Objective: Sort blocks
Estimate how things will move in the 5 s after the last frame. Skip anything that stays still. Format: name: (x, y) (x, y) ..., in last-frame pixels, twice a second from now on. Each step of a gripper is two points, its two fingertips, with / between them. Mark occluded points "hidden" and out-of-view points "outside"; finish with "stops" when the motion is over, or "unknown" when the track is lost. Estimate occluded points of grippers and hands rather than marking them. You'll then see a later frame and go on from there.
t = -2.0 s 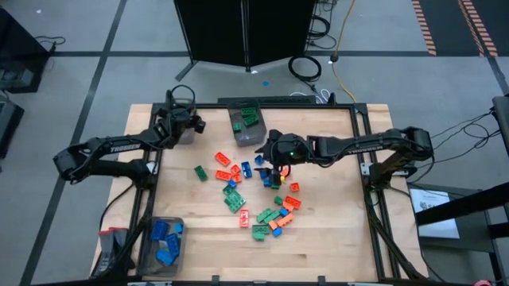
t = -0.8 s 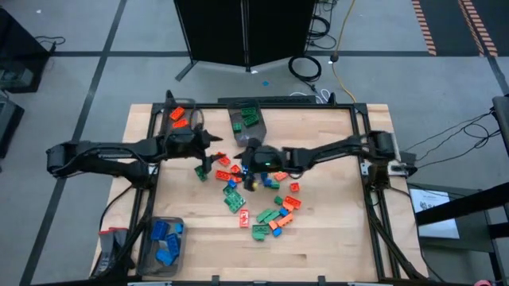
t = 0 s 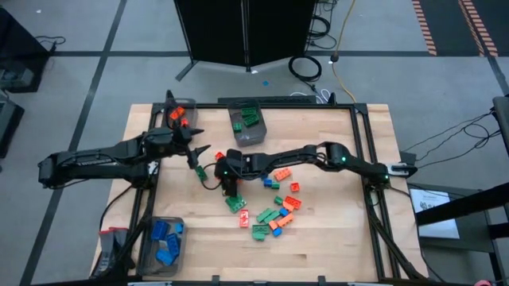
red-orange long brick: hidden hidden (217, 145) (223, 134) (220, 137) (218, 141) (218, 143) (218, 144) (218, 145) (218, 146) (199, 125)
robot's left gripper: (204, 131)/(210, 145) (203, 132)/(210, 146) (203, 126)/(210, 140) (200, 124)/(204, 141) (203, 131)/(204, 149) (205, 132)/(206, 150) (208, 133)/(208, 152) (215, 131)/(215, 151) (215, 135)/(215, 152) (215, 142)/(215, 150) (218, 133)/(220, 140)
robot's right gripper: (221, 182)/(223, 169) (224, 176)/(225, 170) (219, 152)/(220, 146) (225, 133)/(227, 126) (217, 142)/(218, 135) (217, 145)/(217, 138) (217, 146)/(217, 139) (217, 148)/(217, 141) (217, 149)/(217, 141) (217, 151)/(217, 144) (221, 150)/(223, 136)

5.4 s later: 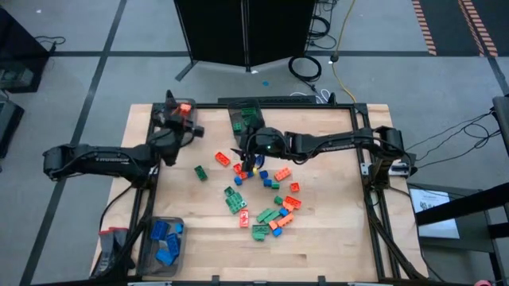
red-orange long brick: (223, 159) (223, 159) (223, 159) hidden hidden hidden hidden (233, 131) (223, 142) (213, 150) (206, 147)
robot's left gripper: (183, 106)/(189, 108) (176, 111)/(184, 112) (194, 116)/(206, 123) (201, 117)/(212, 127) (197, 116)/(209, 124) (195, 116)/(208, 124) (195, 116)/(208, 124) (206, 116)/(214, 128) (204, 129)/(202, 149) (202, 135)/(200, 156) (203, 135)/(201, 156)
robot's right gripper: (231, 149)/(234, 136) (231, 158)/(233, 145) (231, 163)/(233, 150) (216, 156)/(220, 146) (219, 162)/(224, 153) (223, 162)/(226, 156) (222, 162)/(224, 157) (237, 136)/(240, 130) (229, 144)/(231, 137) (215, 154)/(215, 146) (208, 151)/(208, 144)

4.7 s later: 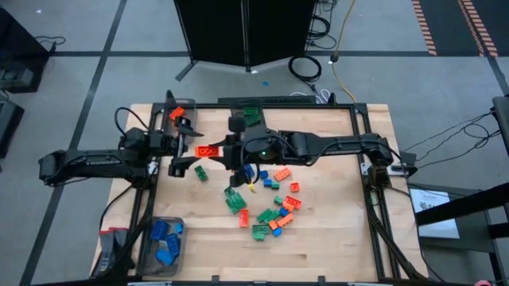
red-orange long brick: (207, 151) (205, 144) (205, 141) (205, 144) (203, 141) (190, 124) (177, 107) (184, 117) (185, 120) stops
robot's left gripper: (204, 136)/(201, 157) (202, 135)/(200, 156) (202, 135)/(200, 157) (202, 137)/(201, 152) (202, 139)/(201, 149) (194, 105)/(200, 109) (175, 104)/(182, 104) (183, 110)/(193, 112) (210, 128)/(217, 137) (216, 154)/(218, 166) (208, 149)/(209, 164)
robot's right gripper: (210, 154)/(210, 146) (208, 146)/(209, 138) (207, 143)/(208, 135) (208, 147)/(209, 140) (208, 150)/(208, 141) (240, 143)/(241, 131) (242, 150)/(243, 139) (245, 160)/(246, 149) (254, 187)/(252, 176) (250, 186)/(249, 176) (226, 176)/(228, 167)

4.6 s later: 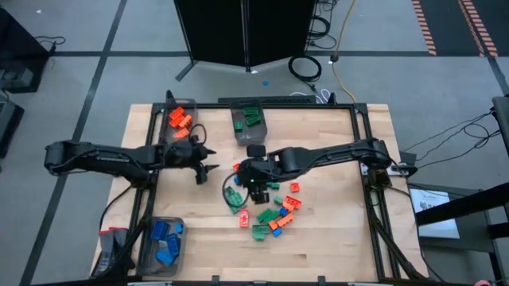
dark green long brick: hidden (201, 172) hidden hidden hidden hidden (206, 161) (226, 136) hidden hidden hidden
robot's left gripper: (216, 153)/(219, 165) (202, 146)/(204, 161) (189, 138)/(193, 151) (189, 140)/(193, 153) (189, 140)/(193, 153) (190, 142)/(194, 155) stops
robot's right gripper: (247, 182)/(246, 172) (219, 175)/(221, 166) (195, 169)/(198, 161) (197, 171)/(201, 162) (197, 176)/(202, 167) (204, 174)/(209, 165) (206, 168)/(207, 167) (245, 127)/(246, 125) (247, 116)/(248, 114) (249, 128)/(252, 121) (258, 180)/(258, 171)

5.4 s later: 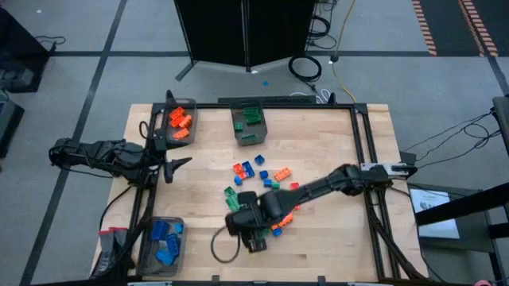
green long brick: hidden hidden hidden (263, 212) (263, 211) (263, 211) (263, 211) (261, 205) (257, 195) stops
green long brick: (261, 229) hidden hidden hidden (263, 224) (263, 224) (263, 224) (263, 224) hidden (256, 212) (256, 212)
green long brick: hidden hidden (271, 217) hidden (272, 214) (272, 214) (272, 214) (272, 214) hidden (272, 203) (272, 203)
robot's right gripper: (245, 230)/(243, 220) (253, 243)/(253, 234) (262, 240)/(263, 231) (266, 238)/(267, 229) (278, 251)/(280, 237) (268, 253)/(271, 236) (274, 244)/(275, 235) (265, 227)/(266, 221) (261, 172)/(262, 166) (243, 111)/(246, 105) (240, 108)/(244, 104)

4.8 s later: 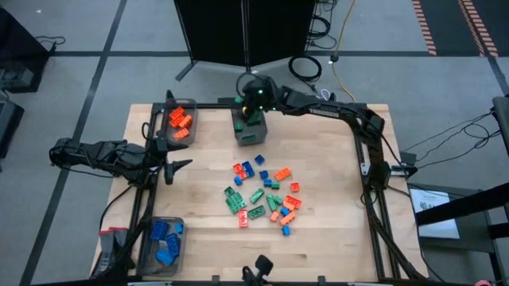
small green brick: (239, 100) (242, 111) (245, 123) (247, 130) (247, 130) (247, 130) (247, 130) (247, 130) hidden hidden hidden
robot's right gripper: (238, 103)/(241, 98) (240, 110)/(246, 104) (242, 143)/(245, 134) (251, 202)/(248, 189) (258, 198)/(256, 190) (251, 180)/(250, 177) (235, 103)/(237, 100) (246, 115)/(250, 110) (234, 139)/(235, 129) (248, 210)/(245, 199) (257, 220)/(254, 209)

